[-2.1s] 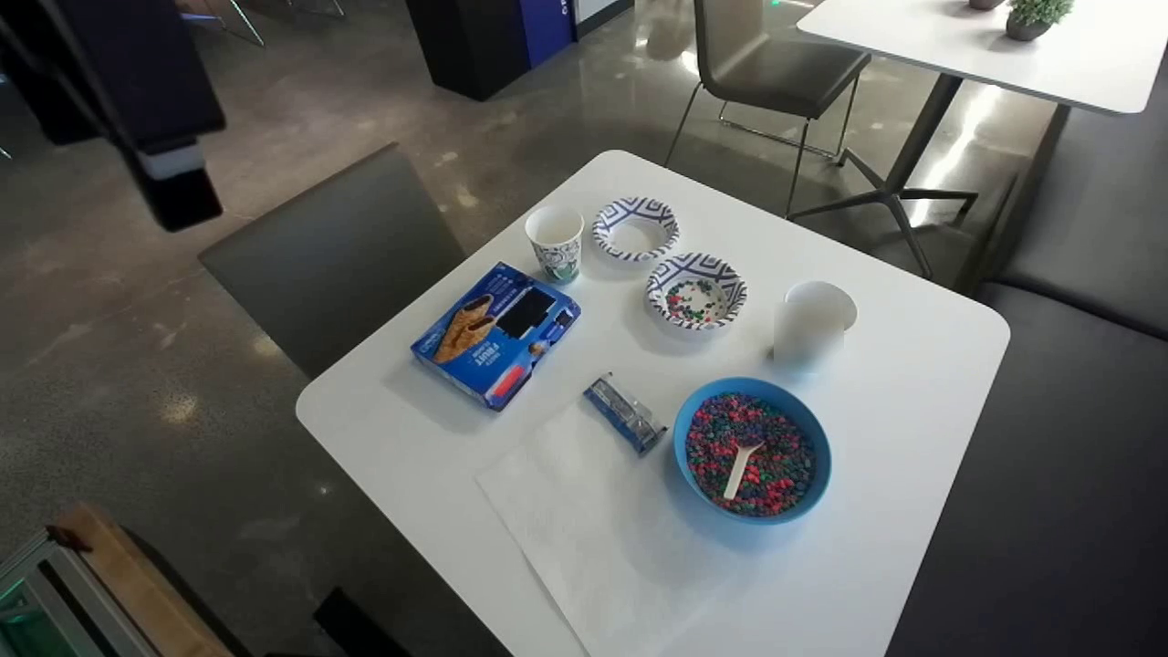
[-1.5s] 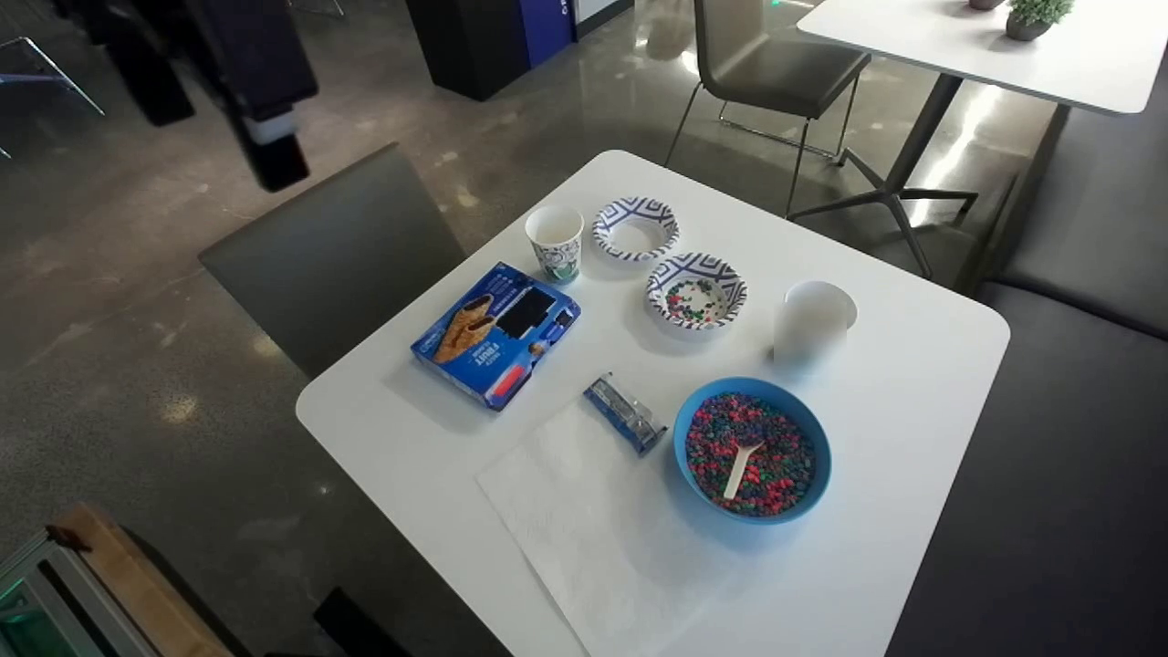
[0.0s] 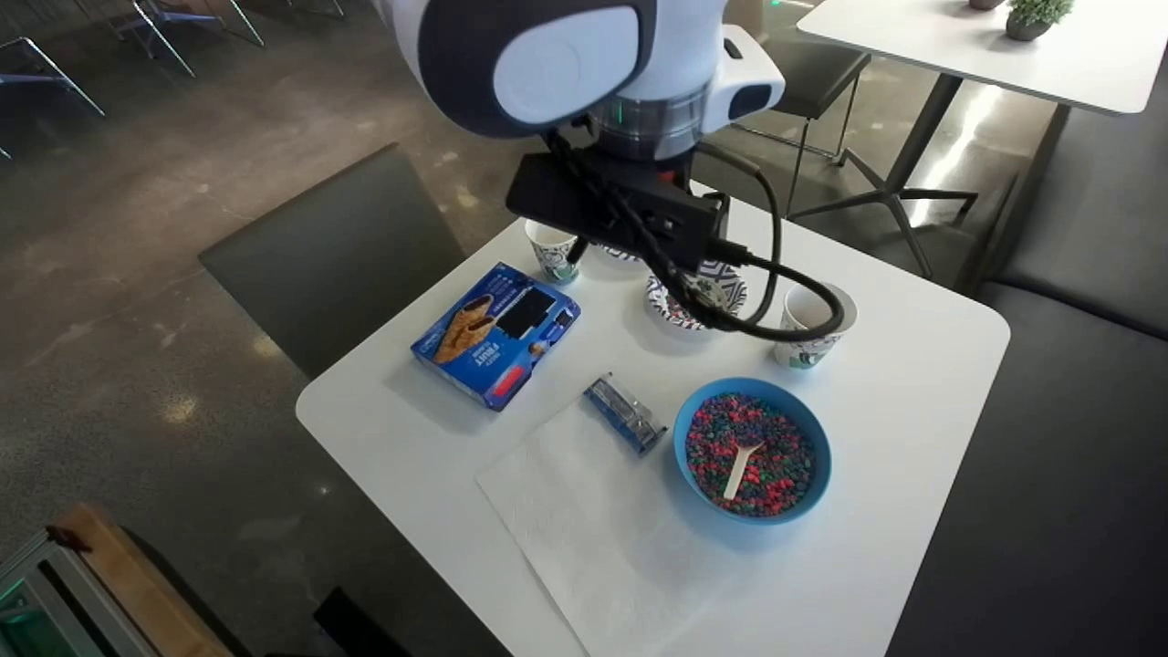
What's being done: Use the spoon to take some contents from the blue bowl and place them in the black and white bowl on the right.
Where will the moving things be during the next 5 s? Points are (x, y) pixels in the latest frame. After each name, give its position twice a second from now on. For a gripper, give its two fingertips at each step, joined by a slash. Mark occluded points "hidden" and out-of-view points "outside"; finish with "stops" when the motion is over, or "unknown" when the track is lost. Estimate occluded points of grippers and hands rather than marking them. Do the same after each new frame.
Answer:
gripper: (682, 270)/(603, 244) (756, 353)/(677, 325) (757, 338)/(677, 311) (774, 378)/(697, 358) (797, 432)/(718, 417) (796, 458)/(736, 449) (790, 466)/(731, 458) (768, 471)/(720, 465) (751, 474)/(734, 472) (749, 476)/(737, 474) (764, 491)/(751, 489)

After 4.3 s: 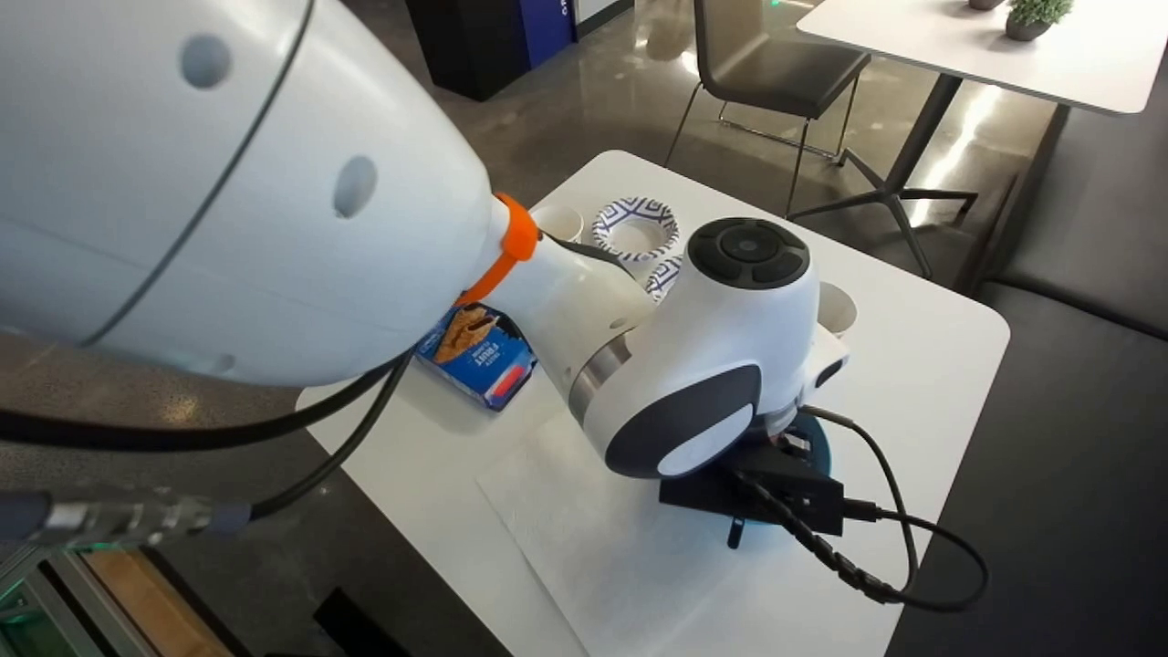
small white spoon: hidden hidden hidden hidden hidden hidden (770, 504) (740, 487) (726, 480) hidden hidden
gripper: (748, 475)/(737, 473) (757, 485)/(745, 483) (782, 514)/(769, 511) (799, 518)/(786, 516) (814, 514)/(799, 513) (813, 523)/(799, 523) (782, 507)/(769, 508) (750, 490)/(738, 490) (732, 485)/(720, 483) (736, 488)/(724, 486) (741, 485)/(730, 483)

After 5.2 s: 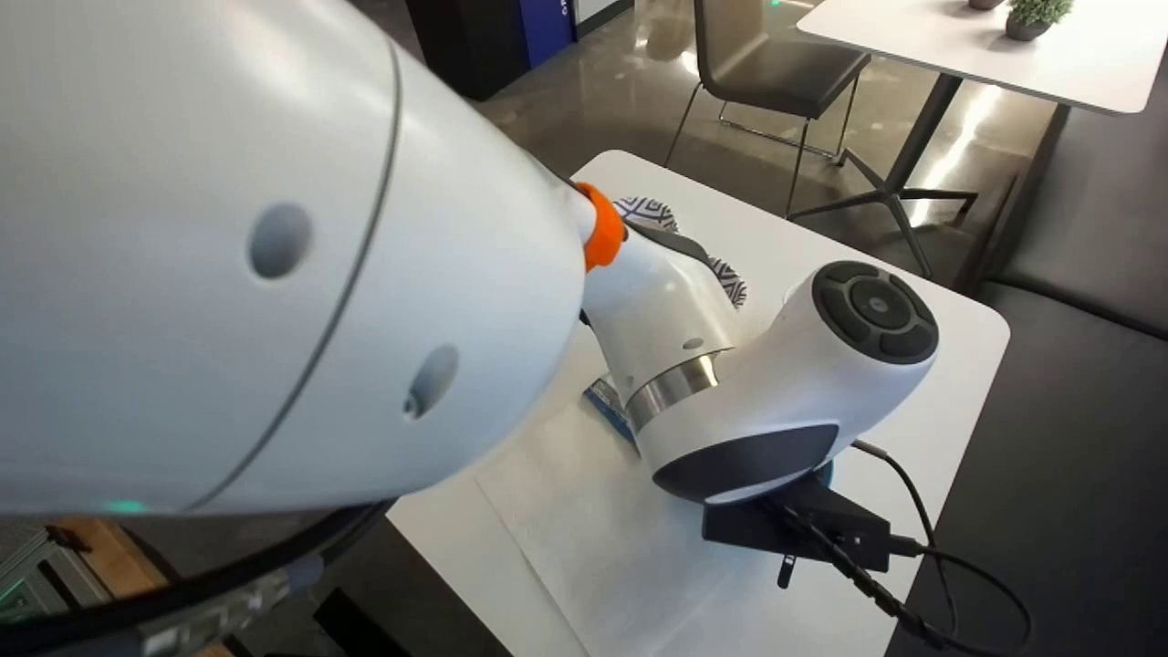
gripper: (744, 482)/(732, 480) (749, 481)/(737, 480) (759, 488)/(747, 487) (767, 491)/(755, 490) (777, 491)/(765, 492) (776, 481)/(764, 482) (767, 464)/(755, 466) (748, 435)/(736, 437) (723, 388)/(712, 391) (692, 343)/(681, 346) (670, 309)/(659, 311)

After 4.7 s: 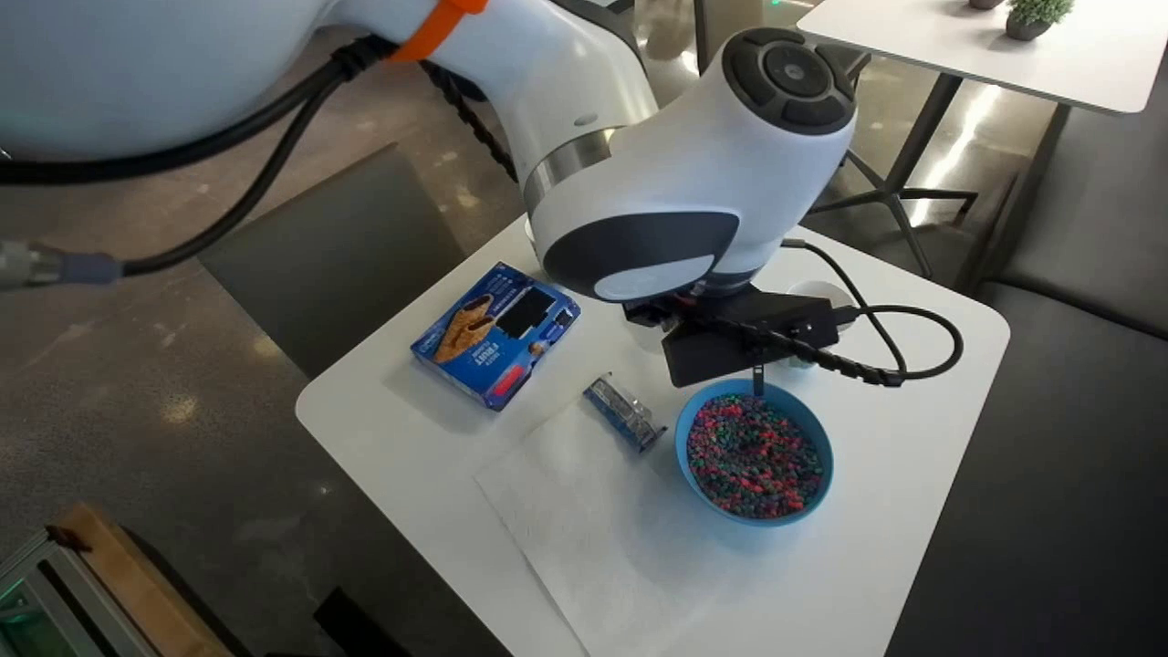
gripper: (678, 325)/(668, 328) (667, 301)/(657, 303) (667, 301)/(657, 303) (668, 300)/(657, 302) (668, 300)/(657, 302) (668, 300)/(657, 302) (660, 283)/(649, 284) (676, 290)/(665, 291) (692, 308)/(682, 307) (700, 309)/(690, 309) (703, 304)/(693, 304)

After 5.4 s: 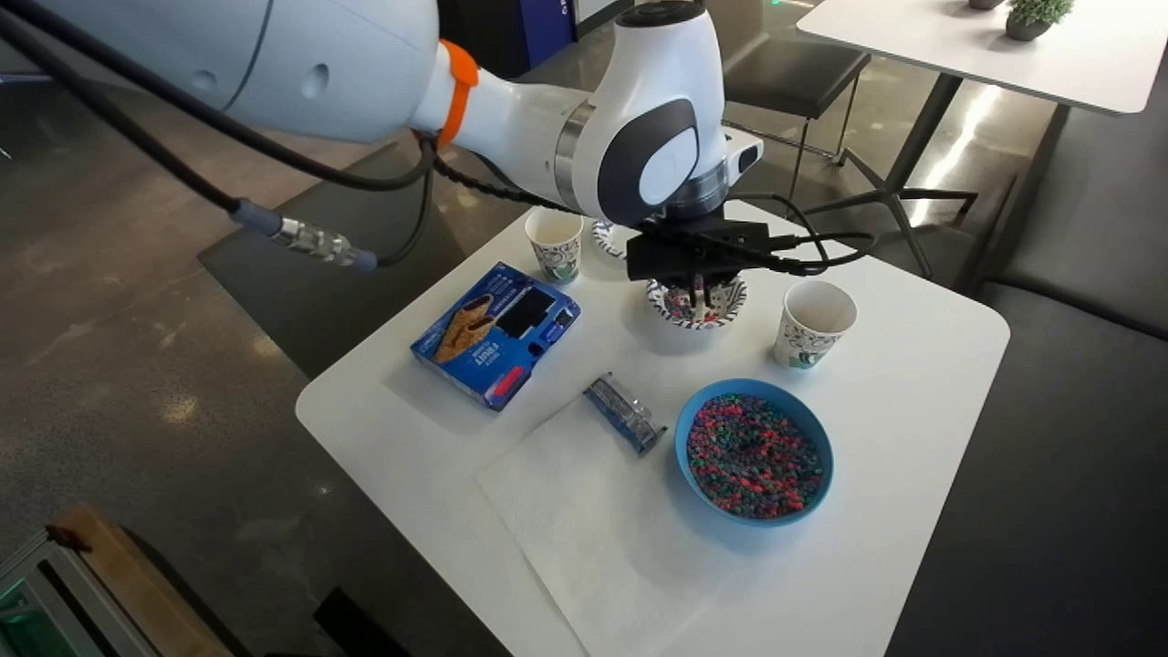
small white spoon: (695, 296) (690, 286) (695, 283) (702, 288) (708, 290) (712, 313) (725, 333) (744, 355) (755, 395) (744, 430) (727, 438)
gripper: (709, 304)/(699, 305) (705, 300)/(695, 302) (716, 294)/(707, 298) (729, 271)/(721, 277) (728, 275)/(721, 282) (725, 313)/(716, 318) (771, 368)/(759, 373) (760, 360)/(749, 365) (790, 412)/(777, 417) (753, 441)/(741, 444) (738, 447)/(726, 449)

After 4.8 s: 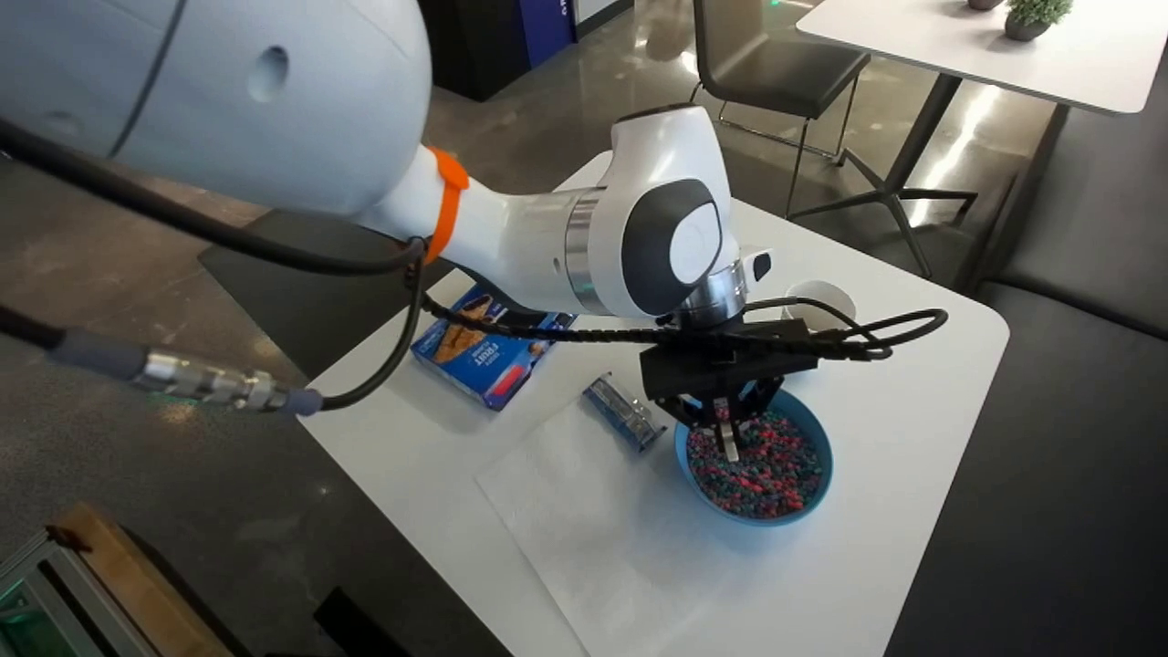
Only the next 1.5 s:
gripper: (739, 446)/(727, 448) (751, 449)/(724, 454) (764, 427)/(693, 444) (682, 414)/(595, 404)

